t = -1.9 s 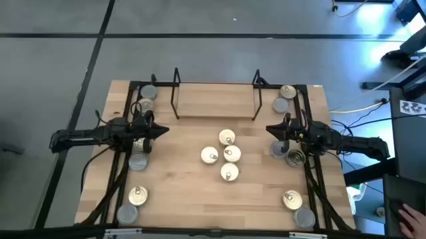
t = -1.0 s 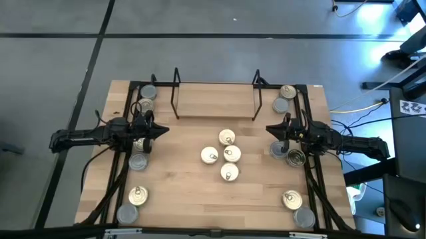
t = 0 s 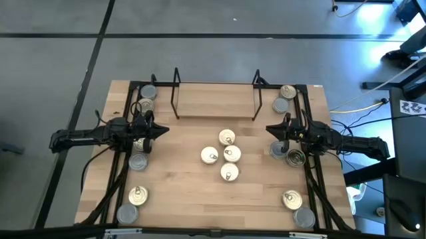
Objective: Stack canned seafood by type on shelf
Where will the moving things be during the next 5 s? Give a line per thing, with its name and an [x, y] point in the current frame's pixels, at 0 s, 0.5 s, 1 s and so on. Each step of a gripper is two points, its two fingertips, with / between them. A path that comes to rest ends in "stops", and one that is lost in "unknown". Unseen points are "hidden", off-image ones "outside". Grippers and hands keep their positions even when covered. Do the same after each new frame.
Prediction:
robot's left gripper: [169, 129]/[169, 129] [169, 129]/[169, 129] [169, 129]/[169, 129] [168, 126]/[168, 126] [172, 123]/[172, 123] [197, 133]/[197, 133] [210, 139]/[210, 142] [212, 143]/[211, 154] [209, 149]/[209, 159] [208, 149]/[208, 159] [205, 148]/[205, 157]
robot's right gripper: [266, 129]/[266, 127] [266, 129]/[266, 127] [266, 129]/[266, 127] [266, 126]/[267, 125] [266, 126]/[267, 124] [266, 126]/[267, 124] [266, 128]/[266, 126] [262, 131]/[262, 130] [249, 140]/[249, 139] [229, 152]/[229, 150] [216, 161]/[214, 154]

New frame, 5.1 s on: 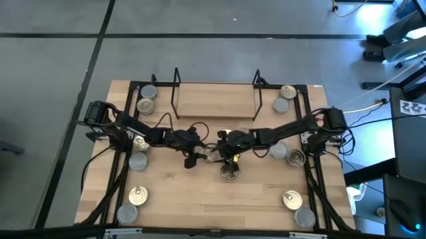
gold pull-tab can: [209, 154] [209, 151] [208, 149] [208, 149] [208, 149] [208, 149] [208, 149] [208, 149] [214, 133] [227, 106] hidden
gold pull-tab can: [230, 172] [230, 172] [228, 176] [227, 177] [227, 178] [226, 180] stops
blue-labelled can: [232, 154] [232, 154] hidden hidden hidden [236, 147] stops
robot's left gripper: [205, 148]/[205, 157] [205, 144]/[205, 153] [205, 143]/[206, 152] [205, 143]/[206, 152] [205, 143]/[206, 152] [205, 143]/[206, 152] [205, 144]/[206, 152] [202, 142]/[203, 151] [190, 138]/[192, 147] stops
robot's right gripper: [214, 162]/[210, 152] [215, 160]/[209, 147] [215, 156]/[208, 145] [217, 156]/[210, 146] [217, 156]/[210, 147] [215, 156]/[208, 146] [210, 152]/[205, 145] [208, 153]/[205, 148] [211, 140]/[210, 133] [224, 102]/[226, 95] [229, 97]/[232, 90]

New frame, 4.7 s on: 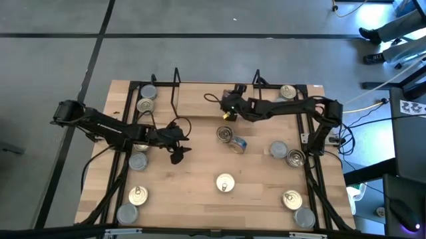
gold pull-tab can: [234, 95] hidden hidden hidden hidden hidden hidden [244, 93] [244, 93] [244, 93] hidden
robot's right gripper: [227, 99]/[229, 92] [230, 97]/[232, 90] [231, 96]/[234, 89] [237, 94]/[240, 87] [236, 96]/[239, 88] [237, 100]/[241, 89] [239, 107]/[241, 95] [239, 106]/[241, 94] [238, 108]/[239, 96] [237, 105]/[239, 93] [236, 103]/[238, 91]

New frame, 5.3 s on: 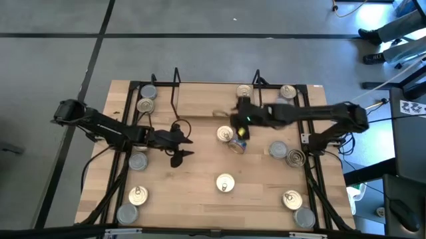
gold pull-tab can: [226, 183] [226, 183] [226, 183] [226, 182] [226, 179] [226, 179] [227, 177] [226, 172] [224, 153] [226, 110] [240, 84]
robot's left gripper: [194, 143]/[195, 153] [216, 162]/[216, 173] [225, 177]/[224, 188] [225, 175]/[225, 185] [224, 172]/[224, 182] [224, 171]/[225, 181] [225, 170]/[226, 180] [222, 168]/[222, 179] [201, 159]/[200, 170] [192, 149]/[193, 160] [193, 144]/[194, 155]
robot's right gripper: [231, 125]/[231, 112] [245, 168]/[242, 155] [251, 191]/[246, 178] [243, 203]/[237, 190] [235, 195]/[230, 184] [233, 187]/[228, 176] [229, 181]/[225, 173] [229, 180]/[226, 174] [228, 165]/[227, 158] [227, 115]/[227, 107] [237, 90]/[240, 82]

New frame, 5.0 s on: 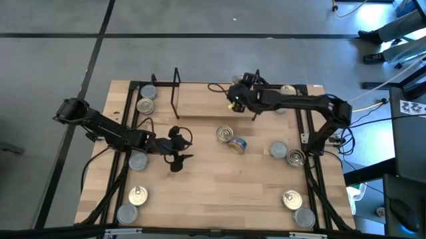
gold pull-tab can: [225, 134] [225, 134] [225, 134] [225, 134] [225, 134] [225, 134] [224, 136] [223, 137] [218, 149] [210, 169] [209, 171]
robot's left gripper: [193, 144]/[194, 155] [193, 144]/[193, 155] [193, 145]/[193, 155] [193, 145]/[193, 155] [192, 145]/[192, 155] [194, 144]/[195, 155] [217, 131]/[219, 141] [223, 124]/[225, 134] [216, 140]/[217, 150] [214, 154]/[214, 165] [209, 165]/[207, 176]
robot's right gripper: [237, 90]/[240, 82] [242, 91]/[244, 84] [243, 91]/[245, 84] [242, 94]/[245, 83] [240, 95]/[243, 83] [237, 131]/[238, 118] [242, 135]/[243, 121] [244, 144]/[245, 131] [244, 146]/[244, 133] [239, 151]/[239, 137] [227, 174]/[224, 160]

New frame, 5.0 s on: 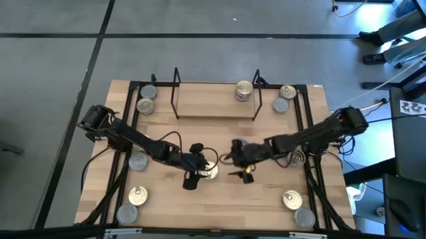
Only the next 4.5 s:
gold pull-tab can: [209, 171] [210, 169] [212, 167] [213, 165] [213, 165] [212, 164] [212, 163] [213, 154] [225, 125] [237, 109]
blue-labelled can: [240, 145] [238, 144] [236, 144] [234, 143] stops
robot's left gripper: [209, 165]/[207, 176] [209, 162]/[207, 173] [209, 160]/[209, 170] [210, 158]/[210, 168] [210, 158]/[210, 168] [210, 158]/[210, 168] [210, 157]/[210, 167] [204, 147]/[204, 157] [196, 146]/[197, 156] [195, 144]/[196, 154]
robot's right gripper: [227, 174]/[224, 160] [224, 185]/[220, 172] [222, 178]/[218, 167] [221, 171]/[217, 162] [218, 171]/[213, 163] [216, 167]/[212, 158] [216, 166]/[213, 160] [216, 161]/[214, 155] [227, 130]/[227, 123] [241, 113]/[242, 106]

